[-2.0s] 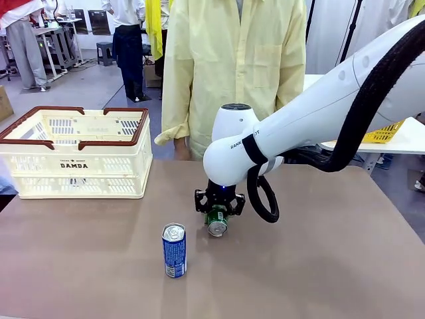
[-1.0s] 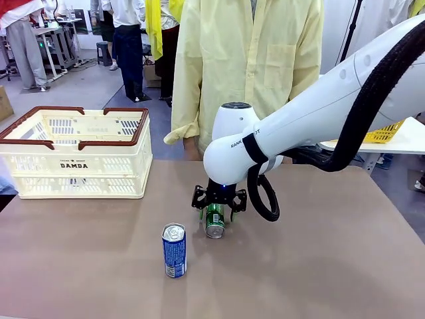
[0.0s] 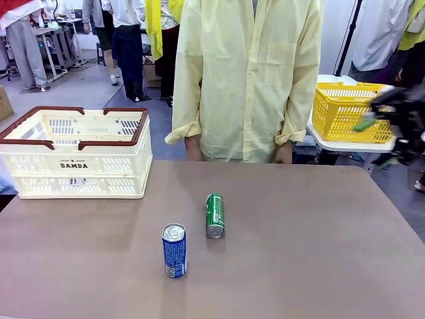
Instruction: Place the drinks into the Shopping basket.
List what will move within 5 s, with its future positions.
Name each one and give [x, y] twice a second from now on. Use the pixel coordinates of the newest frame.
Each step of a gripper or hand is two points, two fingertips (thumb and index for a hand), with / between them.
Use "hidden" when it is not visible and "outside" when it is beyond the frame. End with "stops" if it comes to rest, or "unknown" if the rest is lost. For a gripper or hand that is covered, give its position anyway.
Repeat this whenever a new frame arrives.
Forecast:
hand on the right: [275, 163]/[280, 171] [276, 163]/[281, 171] [278, 163]/[282, 171] [277, 163]/[282, 171] [277, 163]/[282, 171] [277, 163]/[282, 171] [278, 163]/[282, 171] [278, 163]/[282, 171] [275, 162]/[280, 168] [335, 128]/[346, 128] [395, 95]/[410, 91]
robot's left gripper: outside outside outside [114, 40]/[102, 81] [198, 138]/[170, 151] [217, 158]/[189, 168] [220, 161]/[191, 170] [245, 202]/[213, 205] [233, 212]/[202, 213] [228, 219]/[199, 218] [228, 221]/[207, 219]
robot's right gripper: [380, 166]/[363, 131] [399, 168]/[401, 127] [401, 166]/[402, 124] stops

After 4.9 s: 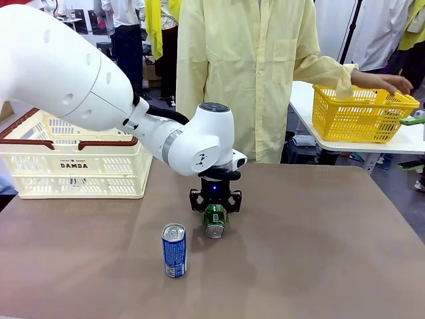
green soda can: [215, 216] [214, 197] [212, 177] [177, 104] [177, 108] [118, 87] [83, 116] [90, 128] [92, 130] [96, 133] [98, 140]
green soda can: hidden hidden hidden hidden [385, 100] [382, 56] [294, 74] [255, 105] [251, 74] [250, 67] [250, 66]
hand on the left: outside outside outside [206, 164]/[201, 173] [204, 164]/[200, 173] [205, 164]/[201, 173] [210, 163]/[205, 173] [238, 118]/[252, 132] [244, 72]/[258, 89] [241, 67]/[257, 83] [241, 67]/[257, 83]
hand on the right: [396, 94]/[412, 89] [390, 102]/[404, 101] [385, 110]/[396, 113] [386, 109]/[396, 110] [392, 96]/[402, 89] [392, 45]/[405, 44] [296, 70]/[288, 84] [260, 86]/[248, 100] [253, 58]/[249, 66] [256, 50]/[247, 56] [254, 50]/[245, 55]
robot's left gripper: [229, 220]/[205, 219] [226, 221]/[208, 219] [223, 179]/[205, 177] [193, 110]/[173, 107] [193, 114]/[174, 111] [133, 91]/[113, 93] [97, 116]/[79, 119] [104, 132]/[87, 134] [104, 136]/[88, 140] [108, 137]/[92, 142] [108, 146]/[92, 149]

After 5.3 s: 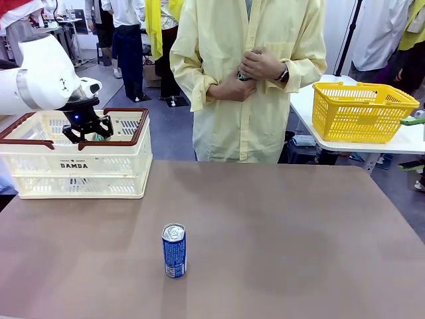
green soda can: [99, 144] [118, 173] [128, 173] stops
green soda can: [249, 66] [250, 66] [251, 68] [252, 69] [254, 69] [255, 69] [255, 70] [254, 70] [253, 71] [251, 78] [247, 114]
hand on the left: [240, 66]/[256, 82] [241, 67]/[257, 83] [242, 69]/[258, 85] [242, 70]/[259, 88] [244, 71]/[261, 90] [245, 72]/[262, 92] [246, 72]/[262, 93] [245, 73]/[262, 93] [244, 73]/[260, 94] [244, 77]/[259, 96] [245, 107]/[252, 125]
hand on the right: [253, 49]/[244, 54] [254, 50]/[244, 55] [253, 52]/[244, 58] [252, 54]/[244, 62] [255, 56]/[246, 64] [257, 57]/[247, 65] [257, 57]/[247, 66] [256, 58]/[247, 66] [255, 58]/[245, 67] [260, 74]/[247, 88] [269, 129]/[263, 141]
robot's left gripper: [109, 145]/[91, 149] [111, 139]/[84, 144] [111, 115]/[83, 123] [78, 35]/[65, 70] outside outside outside outside [152, 103]/[123, 134] [168, 168]/[127, 176] [167, 162]/[127, 172]

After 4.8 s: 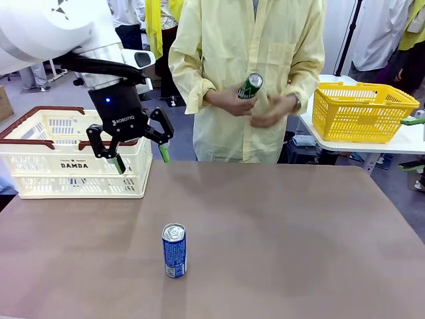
green soda can: [248, 89] [250, 156] [274, 226] [293, 242] stops
hand on the left: [244, 84]/[257, 98] [251, 145]/[251, 169] [276, 211]/[270, 239] [295, 228]/[293, 258] [296, 231]/[288, 260] [296, 232]/[287, 260] [295, 231]/[286, 258] [249, 158]/[244, 169] [177, 161]/[173, 170] [167, 159]/[164, 169] outside
hand on the right: [268, 98]/[251, 119] [271, 160]/[277, 163] [277, 160]/[282, 164] [276, 159]/[280, 162] [275, 160]/[280, 163] [274, 160]/[280, 163] [274, 160]/[280, 163] [273, 162]/[278, 166] [254, 162]/[259, 168] [246, 161]/[252, 167] [251, 161]/[257, 167]
robot's left gripper: [166, 162]/[126, 171] [178, 186]/[137, 191] [124, 182]/[81, 194] outside outside [78, 187]/[39, 213] [99, 189]/[60, 212] outside [6, 171]/outside [161, 206]/[121, 222] [183, 205]/[144, 211]

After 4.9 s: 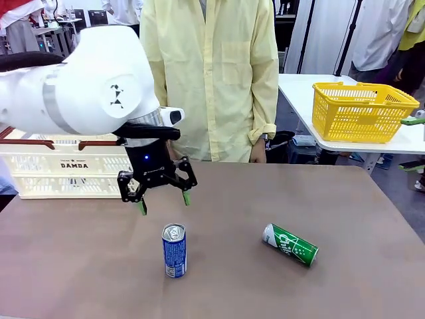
blue drink can: [175, 251] [175, 251] [175, 251] [175, 251] [175, 251] [176, 251] [176, 249] [155, 194] [151, 183] [149, 179] [109, 133]
hand on the left: outside outside outside outside outside [212, 163]/[207, 171] [209, 162]/[205, 171] [202, 163]/[197, 172] [196, 161]/[192, 171] [191, 159]/[187, 169] [192, 161]/[188, 171]
hand on the right: [251, 161]/[256, 167] [253, 161]/[258, 166] [256, 161]/[261, 165] [260, 160]/[265, 165] [264, 160]/[269, 164] [279, 165]/[284, 172] [282, 165]/[288, 173] [279, 165]/[284, 173] [280, 163]/[285, 169] [280, 161]/[285, 167] [276, 163]/[282, 169]
robot's left gripper: [186, 204]/[147, 211] [187, 210]/[148, 215] [191, 228]/[153, 232] [193, 245]/[155, 247] [195, 249]/[157, 250] [189, 252]/[165, 253] [189, 249]/[166, 250] [170, 193]/[144, 194] [166, 178]/[138, 179] [166, 180]/[138, 182] [109, 106]/[85, 109]

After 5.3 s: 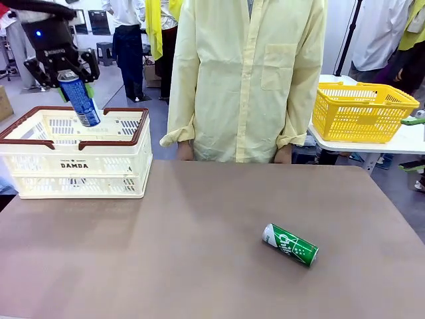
blue drink can: [79, 99] [82, 111] [84, 113] [94, 126] [98, 147] [101, 157] stops
robot's left gripper: [91, 98]/[69, 101] [92, 109]/[72, 113] [95, 111]/[75, 116] [104, 126]/[87, 129] [107, 148]/[91, 150] [108, 158]/[91, 159] [112, 145]/[85, 147] [91, 80]/[67, 97] outside/[4, 94] outside/[18, 106] outside/[8, 101]

